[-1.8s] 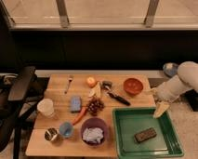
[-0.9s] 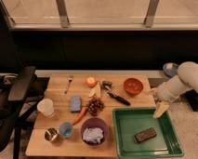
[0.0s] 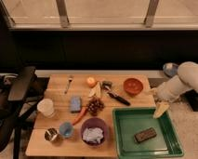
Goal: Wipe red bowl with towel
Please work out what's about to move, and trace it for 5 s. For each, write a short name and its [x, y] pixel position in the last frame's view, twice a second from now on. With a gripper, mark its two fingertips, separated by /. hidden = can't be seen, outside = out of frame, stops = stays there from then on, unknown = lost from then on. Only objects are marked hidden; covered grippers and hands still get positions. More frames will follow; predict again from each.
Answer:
robot's right gripper: [153, 116]/[145, 96] [151, 117]/[141, 96] [132, 119]/[120, 99] [114, 124]/[101, 104] [114, 124]/[101, 105] [107, 133]/[91, 114] [105, 139]/[88, 121] [103, 144]/[87, 127] [100, 145]/[83, 128] [99, 144]/[83, 128] [102, 141]/[87, 125]

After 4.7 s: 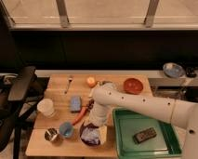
light blue towel: [91, 135] [91, 135] [91, 135] [90, 134] [88, 132] [88, 133] [88, 133] [89, 134] [93, 121] [98, 105] [103, 95]
purple bowl: [93, 132] [93, 132] [93, 132] [92, 130] stops
robot's right gripper: [100, 143]/[85, 127] [103, 141]/[88, 125] [101, 143]/[87, 126] [99, 139]/[88, 127] [99, 138]/[88, 125] [96, 139]/[84, 127] [94, 142]/[83, 130] [92, 140]/[86, 134] [92, 131]/[91, 130] [100, 106]/[99, 105] [104, 97]/[104, 96]

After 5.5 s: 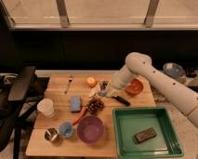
light blue towel: [106, 92] [124, 84] [139, 81] [140, 81] [136, 84] [135, 84] [134, 85] [134, 86] [137, 87] [138, 85] [134, 83]
robot's right gripper: [106, 95]/[106, 94] [122, 87]/[122, 86] [137, 83]/[137, 82] [138, 82]/[138, 81] [136, 85]/[136, 84] [136, 87]/[136, 86] [133, 87]/[133, 86] [131, 87]/[131, 86] [137, 90]/[137, 89] [139, 87]/[139, 86] [132, 84]/[132, 83]

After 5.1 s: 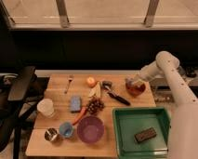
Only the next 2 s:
light blue towel: [133, 83] [135, 87] [139, 87] [137, 84] [135, 86]
robot's right gripper: [132, 84]/[132, 83] [133, 89]/[133, 88] [139, 89]/[139, 88] [135, 86]/[135, 85] [132, 87]/[132, 86]

